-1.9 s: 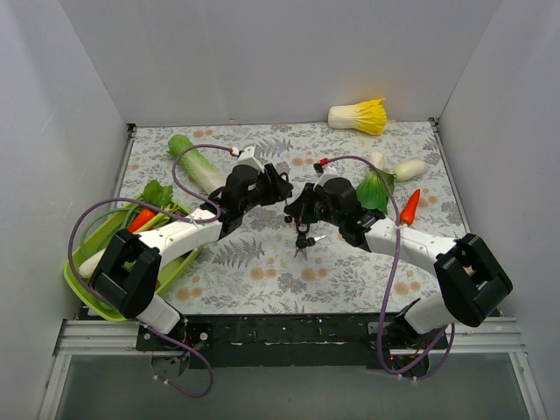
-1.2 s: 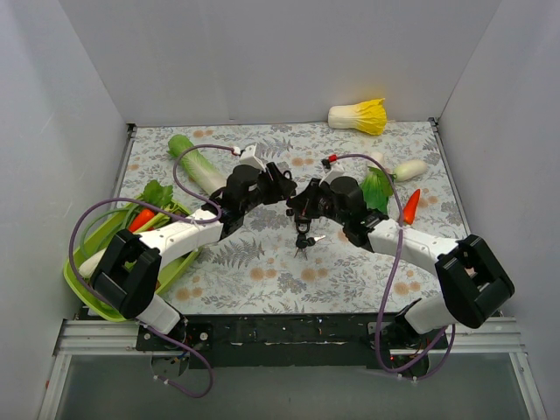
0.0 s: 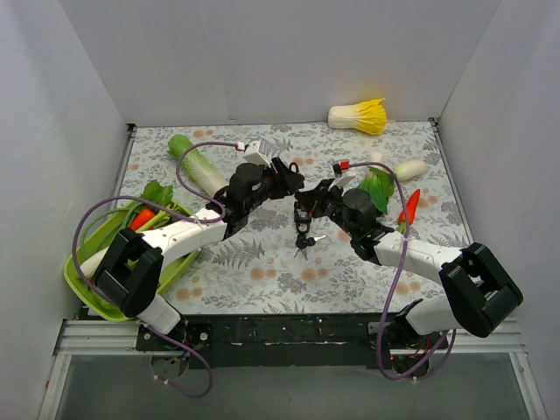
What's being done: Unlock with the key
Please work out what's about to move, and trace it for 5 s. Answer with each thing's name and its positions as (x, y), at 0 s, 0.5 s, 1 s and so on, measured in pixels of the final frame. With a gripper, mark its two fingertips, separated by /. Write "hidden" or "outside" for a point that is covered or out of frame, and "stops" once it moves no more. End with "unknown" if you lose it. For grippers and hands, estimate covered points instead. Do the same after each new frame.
orange padlock: (296, 175) (297, 173) (303, 177) (306, 179) (307, 183) (308, 187) (302, 209) (293, 235) (292, 234) (292, 233) (291, 229)
black-headed keys on a ring: (297, 202) (298, 201) (304, 204) (306, 205) (307, 208) (307, 212) (297, 235) (281, 264) (276, 255) stops
robot's left gripper: (293, 182)/(303, 180) (294, 180)/(304, 178) (300, 185)/(311, 184) (309, 177)/(317, 180) (313, 176)/(320, 181) (304, 192)/(312, 194) (302, 214)/(306, 220) (293, 238)/(292, 245) (292, 237)/(291, 244) (292, 236)/(291, 242) (292, 231)/(293, 238)
robot's right gripper: (298, 191)/(298, 191) (299, 190)/(299, 190) (304, 197)/(304, 197) (309, 191)/(309, 191) (312, 192)/(312, 192) (315, 172)/(330, 167) (308, 177)/(323, 158) (296, 218)/(301, 196) (295, 231)/(299, 215) (295, 236)/(296, 228) (299, 234)/(299, 229)

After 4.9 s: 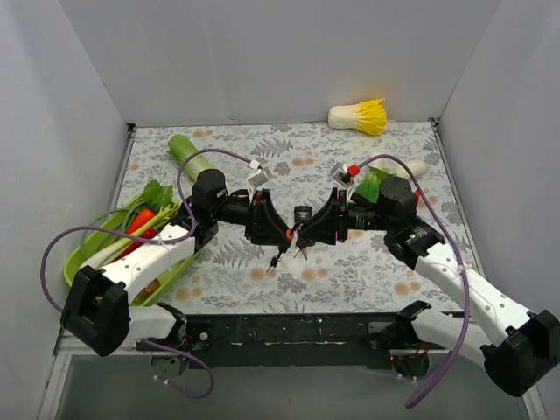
orange padlock: (291, 232) (289, 223) (288, 225) (287, 230) (284, 228) (275, 228) (267, 225) (257, 213) (254, 201) (254, 192) (254, 186)
black-headed keys on a ring: (276, 259) (275, 248) (278, 249) (277, 257) (272, 253) (263, 250) (258, 248) (253, 237) (250, 225) (251, 213) (251, 205)
robot's left gripper: (292, 234)/(291, 241) (287, 224)/(292, 229) (288, 228)/(291, 235) (287, 232)/(289, 239) (282, 227)/(287, 234) (269, 224)/(278, 229) (257, 232)/(268, 235) (243, 220)/(255, 221) (245, 204)/(257, 205) (247, 186)/(258, 187) (243, 186)/(269, 188)
robot's right gripper: (298, 234)/(299, 229) (297, 234)/(297, 229) (294, 231)/(297, 214) (287, 225)/(290, 212) (288, 221)/(289, 216) (279, 213)/(279, 213) (270, 221)/(271, 220) (280, 231)/(287, 225) (302, 224)/(313, 211) (320, 236)/(334, 223) (320, 238)/(334, 226)

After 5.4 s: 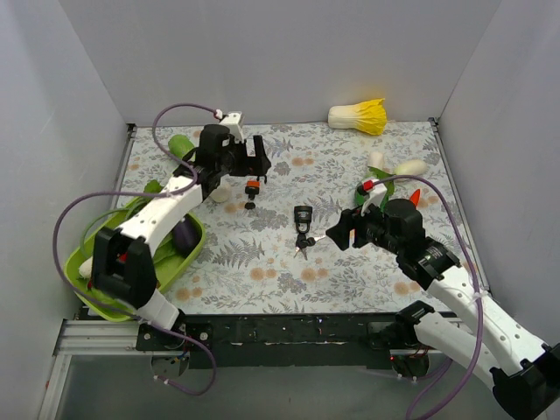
black-headed keys on a ring: (306, 243) (306, 243) (306, 243) (306, 243) (305, 243) (301, 242) (299, 240) (305, 237) (314, 231) (316, 226) hidden
robot's left gripper: (241, 163)/(270, 163) (239, 164)/(267, 164) (236, 163)/(265, 163) (234, 159)/(264, 160) (240, 162)/(268, 165) (259, 173)/(285, 179) (267, 197)/(291, 203) (280, 215)/(298, 223) (289, 219)/(302, 228) (303, 232)/(315, 242) (307, 222)/(318, 224)
robot's right gripper: (326, 231)/(343, 222) (314, 238)/(331, 232) (296, 235)/(313, 228) (294, 245)/(311, 238) (296, 247)/(310, 242) (297, 245)/(306, 242) (300, 244)/(306, 242) (302, 235)/(309, 234) (310, 223)/(316, 222) (313, 217)/(319, 217) (313, 211)/(319, 212)

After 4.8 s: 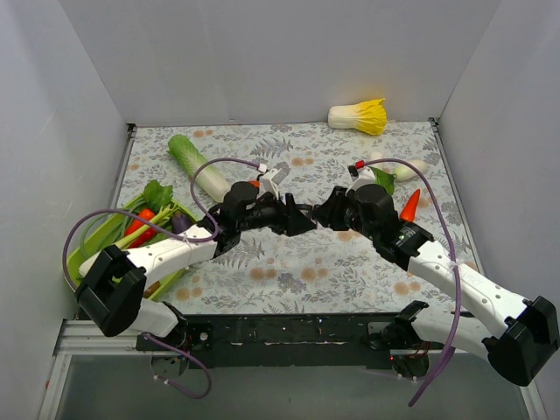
black-headed keys on a ring: (316, 222) hidden hidden hidden (313, 241) (308, 272) (309, 274) (312, 273) (331, 254) (348, 239) (349, 243)
robot's left gripper: (305, 221)/(316, 225) (314, 224)/(322, 225) (318, 227)/(323, 227) (321, 226)/(323, 226) (311, 256)/(312, 257) (299, 279)/(299, 280) (296, 282)/(297, 283) (296, 281)/(297, 282) (280, 230)/(304, 242) (276, 226)/(304, 233) (282, 217)/(310, 227)
robot's right gripper: (313, 212)/(319, 212) (313, 212)/(319, 212) (314, 213)/(320, 213) (316, 214)/(322, 215) (317, 214)/(332, 210) (305, 260)/(308, 250) (302, 268)/(303, 263) (302, 268)/(302, 268) (329, 233)/(329, 233) (348, 229)/(348, 229) (347, 233)/(347, 233)

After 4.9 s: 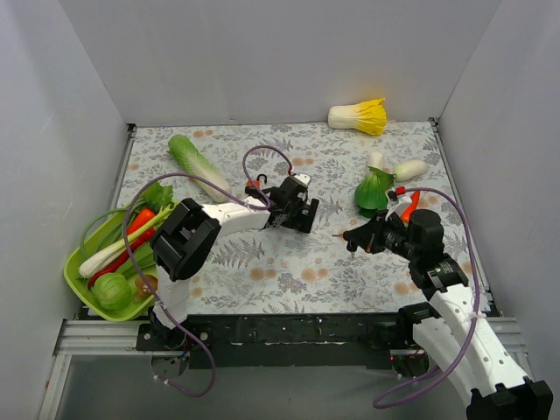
black padlock: (302, 216) (302, 214) (298, 209) (297, 205) (296, 202) (297, 200) (298, 198) stops
black-headed keys on a ring: (349, 242) (348, 244) (347, 244) (347, 244) (347, 245) (348, 247) (348, 248) (348, 250) (340, 244) (327, 239) (317, 242)
robot's left gripper: (281, 218)/(308, 226) (281, 213)/(308, 224) (269, 204)/(296, 215) (262, 202)/(289, 214) (251, 200)/(278, 210) (250, 190)/(277, 198) (260, 185)/(287, 193) (264, 186)/(292, 192) (293, 199)/(318, 192) (302, 236)/(321, 216) (306, 235)/(318, 217)
robot's right gripper: (347, 232)/(347, 232) (346, 234)/(346, 234) (346, 234)/(346, 234) (346, 234)/(346, 234) (346, 234)/(346, 234) (347, 237)/(347, 237) (348, 239)/(348, 239) (348, 242)/(348, 242) (344, 232)/(344, 232) (320, 230)/(320, 230) (308, 229)/(308, 229)

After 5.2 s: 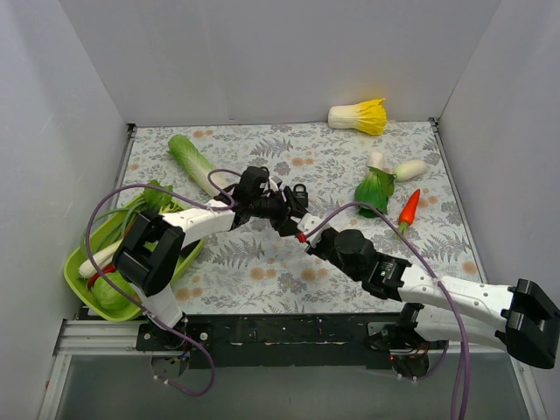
black-headed keys on a ring: hidden hidden hidden hidden hidden (292, 237) (292, 238) (291, 239) (291, 241) (303, 239) (325, 231)
robot's left gripper: (309, 231)/(316, 220) (311, 232)/(313, 228) (308, 228)/(309, 226) (295, 208)/(296, 208) (297, 219)/(297, 220) (298, 220)/(298, 221) (298, 221)/(298, 222) (297, 221)/(297, 222) (293, 213)/(298, 225) (284, 201)/(297, 216) (282, 199)/(306, 199)
robot's right gripper: (307, 229)/(307, 229) (305, 231)/(305, 231) (304, 238)/(307, 231) (316, 226)/(330, 215) (296, 238)/(301, 225) (292, 236)/(294, 227) (289, 232)/(290, 230) (287, 231)/(287, 230) (287, 236)/(287, 236) (304, 226)/(304, 226) (329, 221)/(330, 221)

